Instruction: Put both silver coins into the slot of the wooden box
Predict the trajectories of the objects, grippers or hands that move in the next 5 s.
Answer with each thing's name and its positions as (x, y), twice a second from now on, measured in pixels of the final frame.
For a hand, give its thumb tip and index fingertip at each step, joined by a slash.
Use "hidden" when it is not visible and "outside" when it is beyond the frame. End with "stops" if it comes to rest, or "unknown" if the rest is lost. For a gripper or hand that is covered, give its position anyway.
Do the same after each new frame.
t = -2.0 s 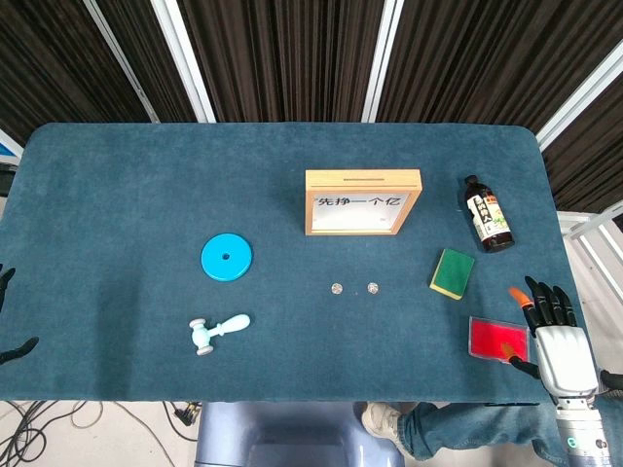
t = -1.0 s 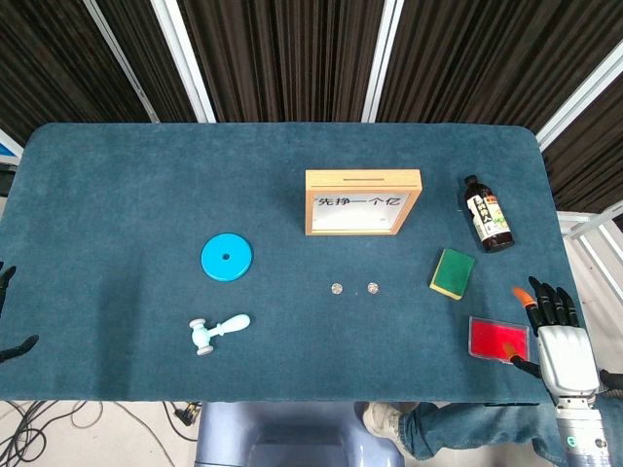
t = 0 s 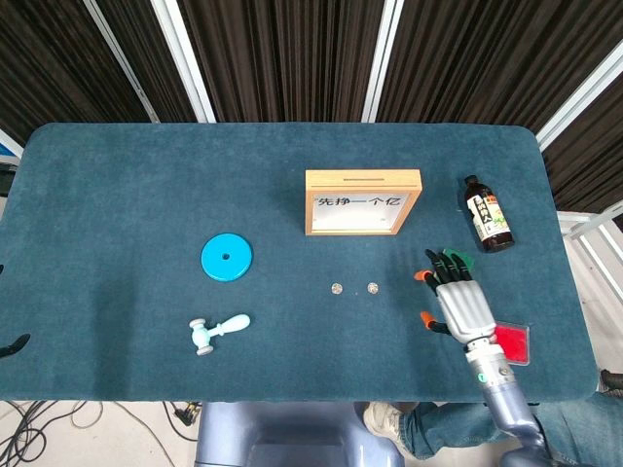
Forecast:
right robot hand: (422, 313)/(416, 277) (400, 308)/(393, 278) (386, 304)/(379, 281) (379, 303)/(373, 284) (379, 303)/(373, 286) (380, 303)/(373, 286) (378, 301)/(371, 286) (375, 301)/(369, 284) (374, 300)/(368, 283) (371, 295)/(368, 287) (372, 296)/(371, 290)

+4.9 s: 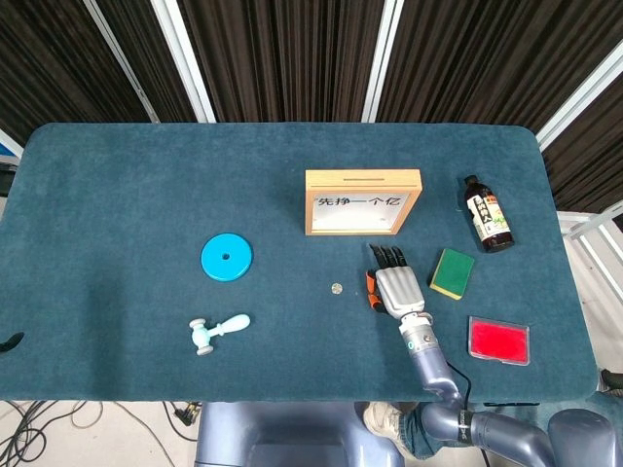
silver coin: (373, 292) (374, 292) (386, 274) (417, 216) (389, 188) (397, 157) (382, 168) (372, 176) (369, 177) (369, 178) (357, 203)
left robot hand: (23, 334)/(0, 265) (23, 334)/(0, 265) (22, 335)/(0, 266) (20, 334)/(0, 266) (9, 329)/(0, 262) (1, 326)/(0, 260) outside outside outside outside outside
right robot hand: (372, 296)/(371, 290) (372, 295)/(371, 290) (384, 277)/(383, 271) (412, 218)/(414, 212) (386, 191)/(386, 185) (393, 159)/(393, 154) (380, 170)/(380, 165) (370, 177)/(371, 172) stops

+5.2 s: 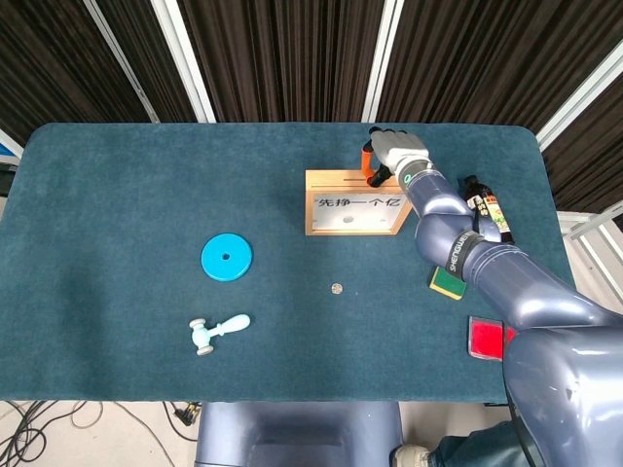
right robot hand: (370, 180)/(366, 174) (373, 185)/(368, 174) (395, 226)/(390, 205) (394, 269)/(387, 244) (396, 299)/(391, 273) (386, 305)/(381, 278) (367, 305)/(361, 279) (348, 306)/(342, 282) (342, 301)/(335, 281) stops

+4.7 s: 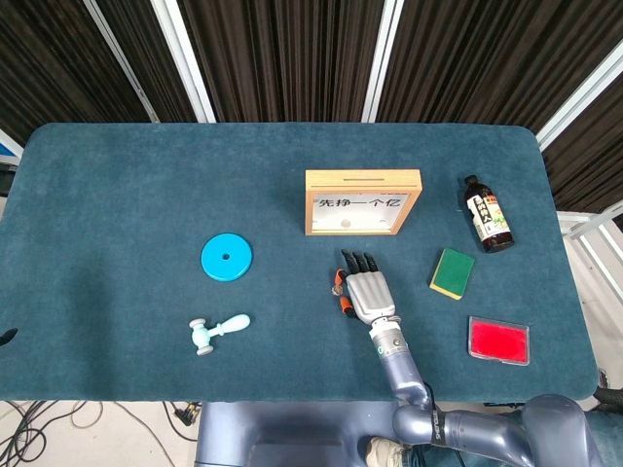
silver coin: (337, 290) (337, 290) (337, 291) (337, 291) (337, 292) (338, 289) (338, 288) (337, 291) (338, 292) (350, 278) (403, 236)
right robot hand: (343, 298)/(338, 284) (343, 298)/(338, 284) (341, 300)/(337, 286) (341, 301)/(336, 288) (342, 302)/(336, 289) (342, 298)/(337, 287) (340, 296)/(337, 286) (338, 296)/(336, 288) (338, 295)/(336, 289) (349, 281)/(349, 275) (402, 239)/(403, 233)

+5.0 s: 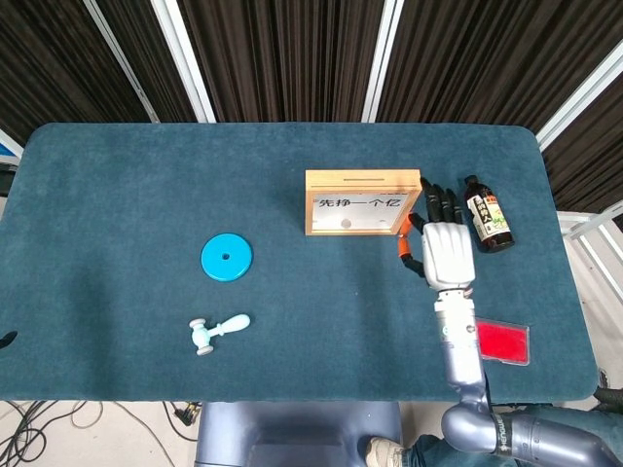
silver coin: (403, 236) (395, 199) (372, 179) (363, 173) (365, 174) (368, 175) stops
left robot hand: (17, 333)/(0, 264) (12, 330)/(0, 262) (10, 328)/(0, 260) (9, 326)/(0, 259) (11, 326)/(0, 259) (12, 326)/(0, 258) (13, 324)/(0, 257) (21, 319)/(0, 252) stops
right robot hand: (402, 239)/(403, 233) (393, 202)/(394, 197) (372, 183)/(373, 176) (363, 177)/(363, 170) (366, 178)/(366, 171) (369, 179)/(369, 172) stops

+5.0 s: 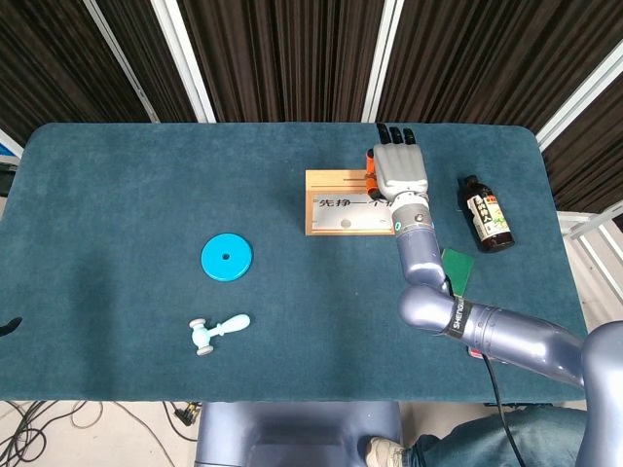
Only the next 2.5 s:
silver coin: (346, 224) (336, 223) (325, 223) (317, 224) stops
silver coin: (370, 177) (374, 204) (376, 222) stops
left robot hand: (21, 318)/(0, 251) (21, 319)/(0, 252) (21, 319)/(0, 252) (25, 318)/(2, 251) (38, 317)/(17, 250) (52, 317)/(35, 250)
right robot hand: (371, 180)/(371, 173) (371, 181)/(370, 173) (373, 177)/(371, 167) (390, 185)/(387, 164) (440, 246)/(434, 211) (482, 306)/(477, 269)

